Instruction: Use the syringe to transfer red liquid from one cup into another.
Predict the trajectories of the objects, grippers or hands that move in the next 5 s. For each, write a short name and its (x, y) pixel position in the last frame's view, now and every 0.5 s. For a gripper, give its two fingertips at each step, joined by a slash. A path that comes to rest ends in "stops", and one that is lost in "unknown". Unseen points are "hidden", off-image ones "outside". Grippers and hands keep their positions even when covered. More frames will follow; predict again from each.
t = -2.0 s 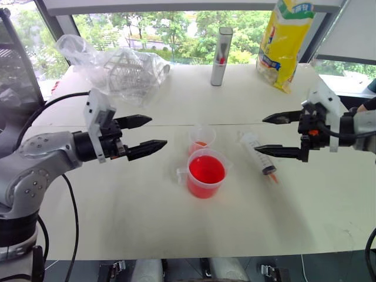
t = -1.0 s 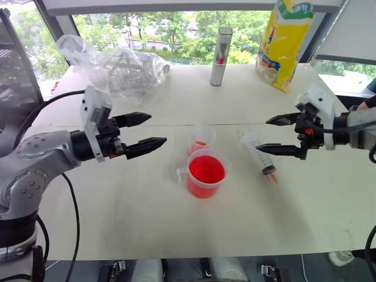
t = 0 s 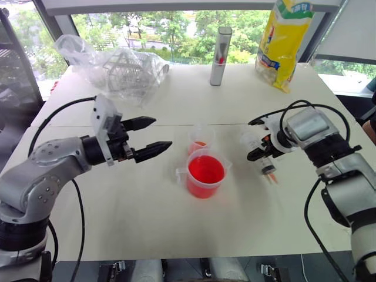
clear plastic syringe: (258, 155) (258, 136) (242, 79) (213, 125) (210, 131) (207, 137) (206, 140) (209, 137) stops
left gripper: (156, 120)/(173, 142) (157, 115)/(173, 138) (170, 96)/(184, 122) (193, 92)/(201, 123) (200, 101)/(206, 122) (208, 109)/(211, 121) (213, 113)/(215, 119) (217, 107)/(219, 112) (217, 105)/(219, 110) (217, 103)/(219, 108) (217, 100)/(219, 106)
right gripper: (263, 145)/(247, 158) (259, 130)/(247, 140) (244, 79)/(227, 90) (214, 125)/(200, 139) (211, 130)/(198, 144) (209, 136)/(196, 149) (208, 140)/(195, 152) (211, 139)/(198, 150) (211, 139)/(198, 151) stops

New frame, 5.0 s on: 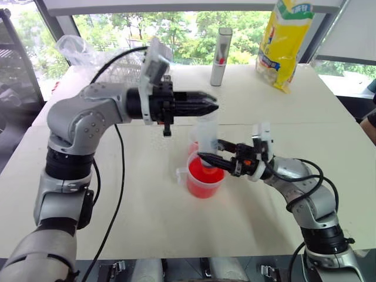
clear plastic syringe: (208, 137) (204, 136) (212, 111) (211, 81) (204, 93) (203, 96) (202, 100) (202, 103) (202, 102) (205, 95) (223, 83)
left gripper: (217, 100)/(219, 106) (194, 72)/(206, 99) (162, 71)/(178, 92) (167, 66)/(184, 88) (194, 38)/(213, 62) (210, 49)/(216, 56) (211, 57)/(214, 62) (210, 65)/(213, 68) (210, 66)/(212, 70) (187, 56)/(202, 67) (159, 57)/(180, 72)
right gripper: (210, 142)/(197, 153) (208, 143)/(194, 156) (214, 116)/(198, 129) (213, 86)/(196, 95) (207, 98)/(192, 107) (206, 101)/(191, 110) (204, 105)/(190, 114) (205, 106)/(191, 115) (205, 103)/(190, 112) (209, 97)/(193, 105) (227, 83)/(211, 91)

